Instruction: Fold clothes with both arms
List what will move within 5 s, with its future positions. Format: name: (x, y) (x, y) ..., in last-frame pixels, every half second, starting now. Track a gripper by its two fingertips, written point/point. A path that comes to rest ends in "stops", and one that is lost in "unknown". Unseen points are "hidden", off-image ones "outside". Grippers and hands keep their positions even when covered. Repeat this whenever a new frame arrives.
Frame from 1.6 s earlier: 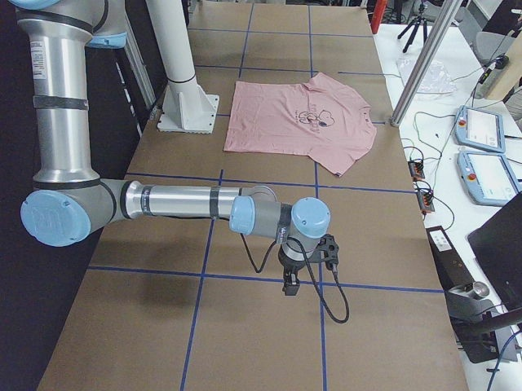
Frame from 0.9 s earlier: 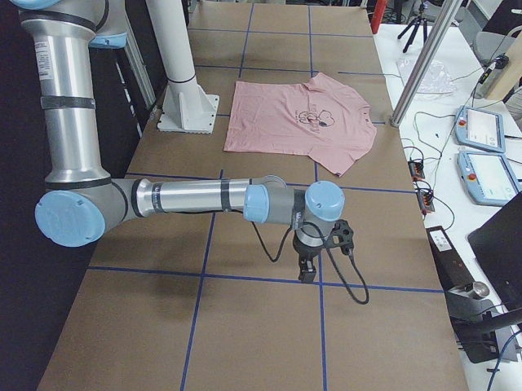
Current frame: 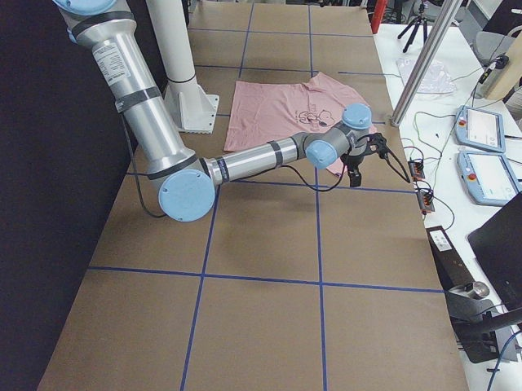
robot's left gripper: (329, 5)/(321, 10) (332, 22)/(326, 28) stops
robot's right gripper: (346, 165)/(352, 185) (340, 156)/(343, 172) (339, 163)/(342, 179) (336, 165)/(340, 180) (336, 168)/(338, 179) (337, 166)/(340, 176) (339, 165)/(341, 173) (340, 166)/(340, 167) (344, 146)/(344, 146) (342, 115)/(342, 115) (341, 113)/(342, 115)

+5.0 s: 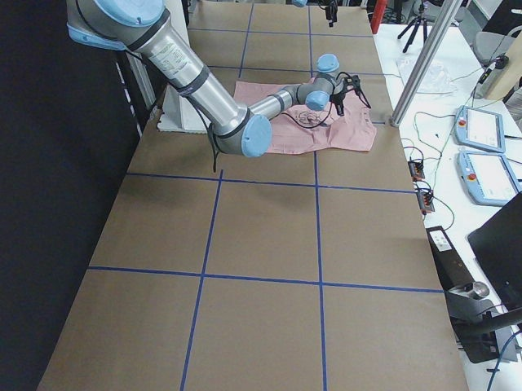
robot's left gripper: (334, 24)/(330, 29) (335, 27)/(332, 32) (329, 51)/(329, 57) (319, 67)/(321, 75) (317, 70)/(319, 78) (318, 73)/(319, 79) (318, 76)/(318, 78) (320, 76)/(320, 76) (322, 87)/(322, 87) (328, 96)/(328, 96) (330, 98)/(330, 98)
robot's right gripper: (341, 113)/(342, 115) (335, 108)/(336, 121) (327, 111)/(326, 126) (326, 121)/(327, 137) stops

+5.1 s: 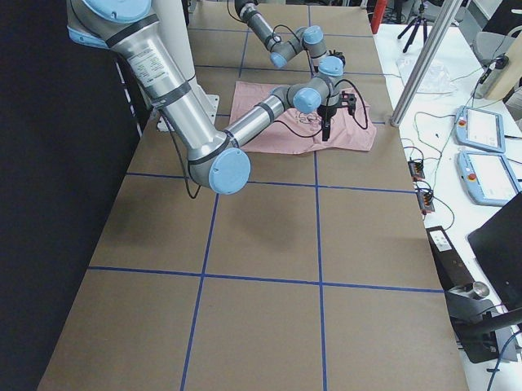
robot's left gripper: (331, 98)/(331, 98) (328, 101)/(331, 105) (324, 97)/(329, 103) (309, 85)/(312, 92) (298, 71)/(300, 79) (297, 70)/(299, 77) (297, 70)/(299, 78) (297, 70)/(299, 78) (297, 70)/(299, 78) (297, 71)/(299, 78) (285, 69)/(287, 76)
robot's right gripper: (324, 124)/(324, 140) (323, 125)/(323, 141) (316, 125)/(316, 141) (284, 129)/(282, 145) (251, 129)/(245, 144) (236, 140)/(230, 154) (233, 145)/(228, 158) (231, 142)/(225, 156) (228, 147)/(225, 154) (227, 146)/(227, 146) (230, 138)/(230, 139)

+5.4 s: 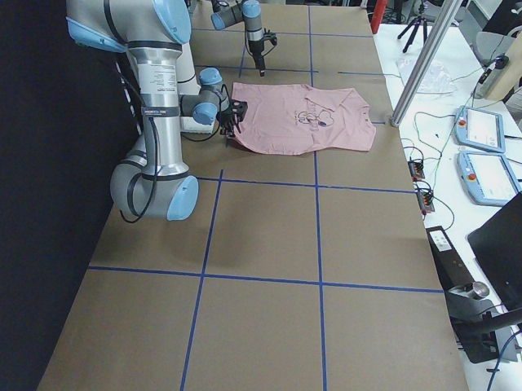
pink t-shirt: (300, 119) (300, 119) (300, 119) (300, 119) (300, 118) (300, 116) (299, 115) (290, 116) (281, 118) (283, 119) (292, 120)
robot's left gripper: (257, 70)/(261, 78) (237, 79)/(241, 87) (235, 80)/(239, 89) (235, 82)/(239, 89) (236, 84)/(239, 89) (236, 85)/(237, 86) (234, 75)/(234, 75) (226, 61)/(226, 61) (219, 57)/(219, 57) (249, 60)/(249, 60) (285, 63)/(285, 63)
robot's right gripper: (233, 136)/(233, 137) (234, 136)/(234, 136) (234, 136)/(234, 136) (234, 136)/(234, 136) (235, 135)/(235, 135) (235, 133)/(235, 134) (230, 124)/(230, 124) (207, 115)/(207, 115) (208, 112)/(207, 112) (259, 114)/(259, 114) (304, 122)/(304, 122)

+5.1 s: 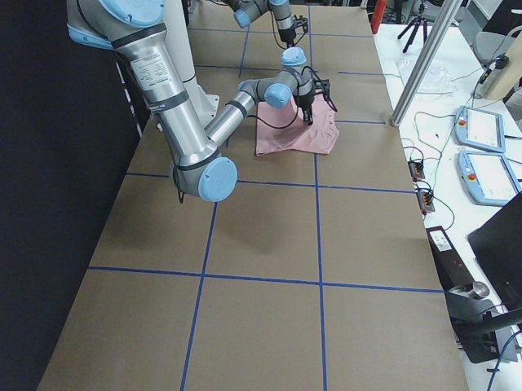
robot's left gripper: (296, 64)/(296, 65) (317, 73)/(317, 73) (320, 75)/(320, 75) (320, 76)/(321, 76) (321, 75)/(322, 78) (319, 69)/(322, 77) (316, 68)/(319, 75) stops
robot's right gripper: (311, 124)/(311, 124) (325, 137)/(325, 137) (334, 142)/(334, 143) (336, 141)/(336, 141) (334, 137)/(334, 143) (317, 132)/(316, 148) (286, 135)/(282, 151) (272, 140)/(269, 156) (269, 145)/(267, 156) (268, 150)/(268, 151) (255, 151)/(255, 151)

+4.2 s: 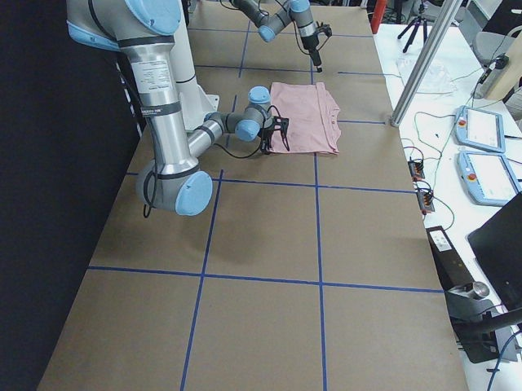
pink t-shirt: (303, 118) (295, 123) (285, 128) (261, 137) (253, 138) (253, 138) (253, 138) (253, 138) (253, 138) (253, 138) (261, 135)
robot's left gripper: (315, 67)/(319, 73) (315, 67)/(319, 73) (314, 66)/(318, 72) (311, 68)/(314, 74) (303, 72)/(306, 78) (271, 87)/(277, 96) (256, 92)/(262, 101) (252, 94)/(258, 103) (253, 96)/(258, 102) (257, 99)/(257, 99) (271, 93)/(271, 93)
robot's right gripper: (269, 147)/(267, 154) (267, 150)/(267, 150) (240, 151)/(240, 151) (198, 146)/(198, 147) (211, 135)/(207, 145) (244, 117)/(238, 133) (251, 117)/(245, 133) stops

